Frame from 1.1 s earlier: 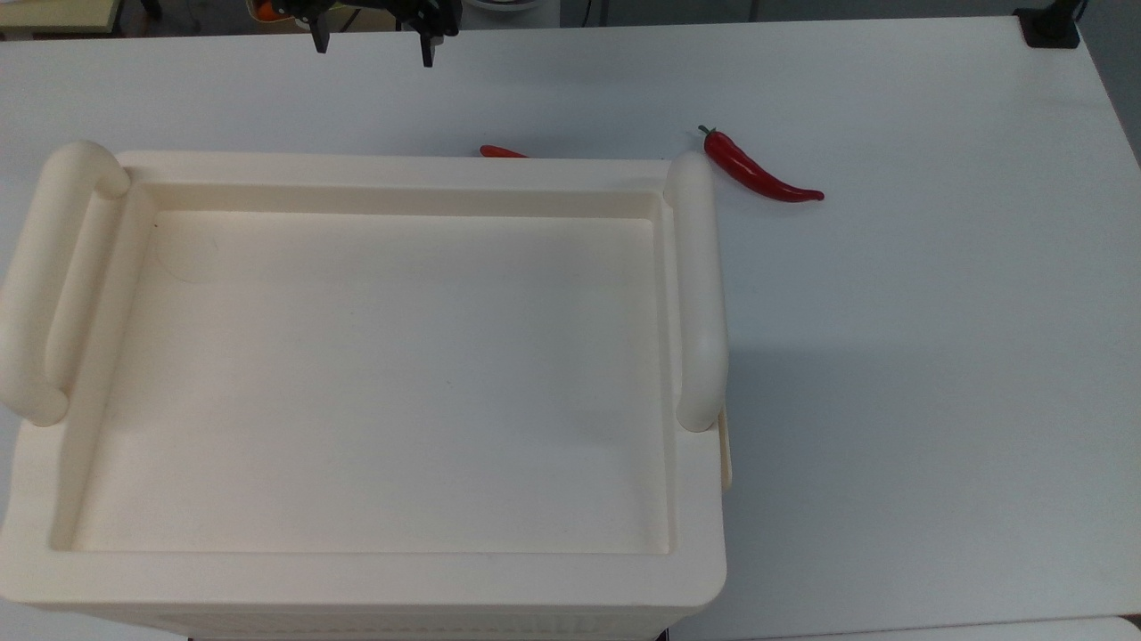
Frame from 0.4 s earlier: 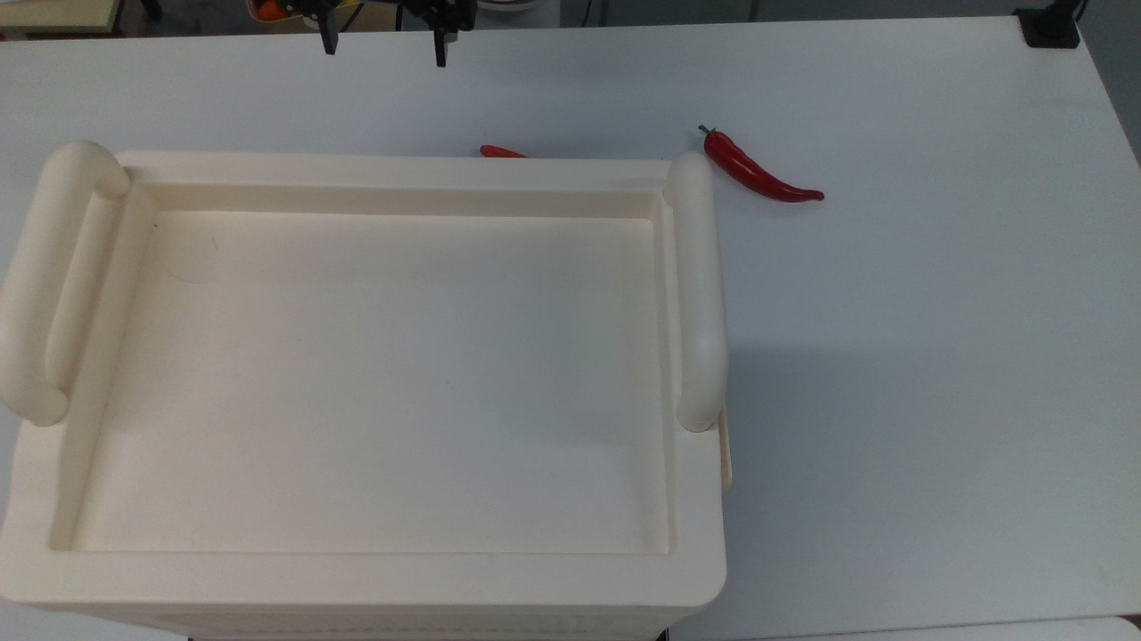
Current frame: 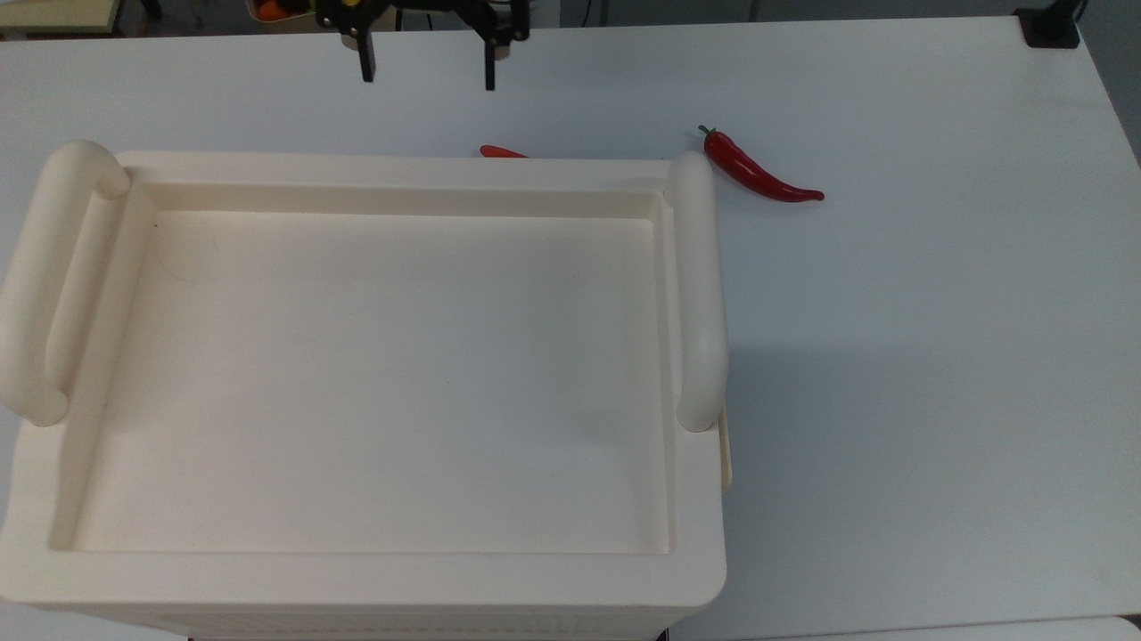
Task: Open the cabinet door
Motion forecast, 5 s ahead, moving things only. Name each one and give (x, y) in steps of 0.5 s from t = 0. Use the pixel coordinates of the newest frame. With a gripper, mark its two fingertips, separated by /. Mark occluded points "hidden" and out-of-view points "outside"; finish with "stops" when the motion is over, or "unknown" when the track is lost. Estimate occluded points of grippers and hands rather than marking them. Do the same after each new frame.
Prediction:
cream cabinet door: hidden hidden hidden hidden hidden (426, 231) (417, 208) (411, 196) (407, 190) (400, 179) (394, 173)
gripper: (381, 79)/(488, 86) (470, 189)/(584, 191) (530, 241)/(623, 239) (561, 246)/(605, 245) (582, 243)/(600, 243) (562, 185)/(589, 185) (490, 98)/(603, 102) (480, 48)/(608, 53) (502, 101)/(624, 104) (485, 93)/(605, 96) (477, 79)/(597, 83)

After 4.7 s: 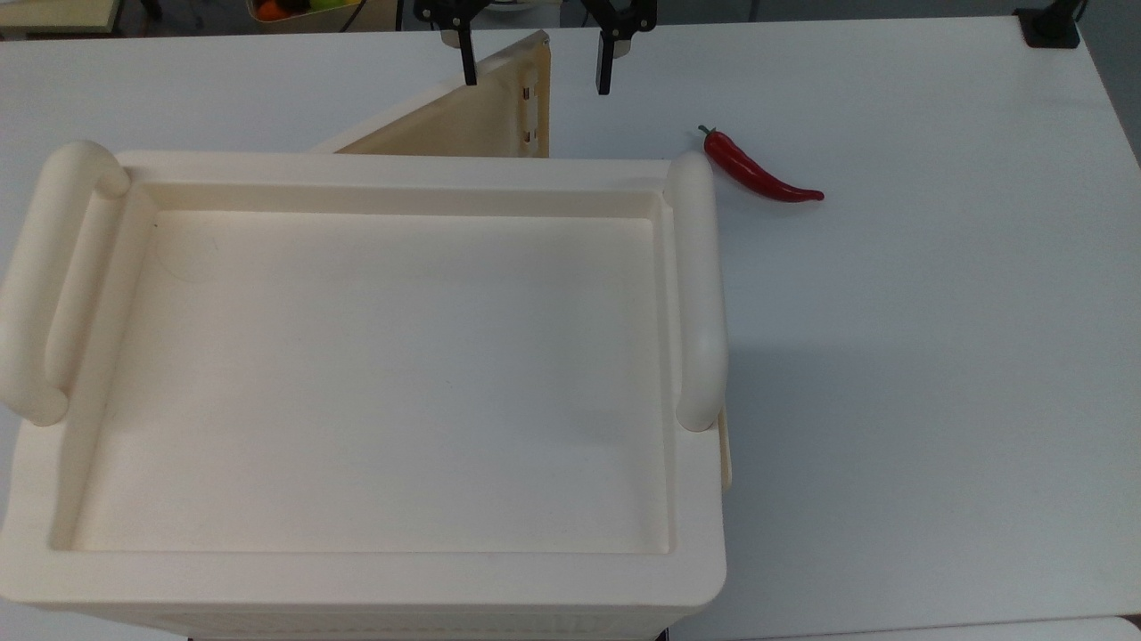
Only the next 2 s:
cream cabinet door: (396, 174) (393, 172) (387, 167) (342, 146) (287, 123)
gripper: (478, 86)/(598, 90) (484, 68)/(606, 72) (514, 84)/(634, 84) (418, 76)/(529, 81) (422, 83)/(524, 86)

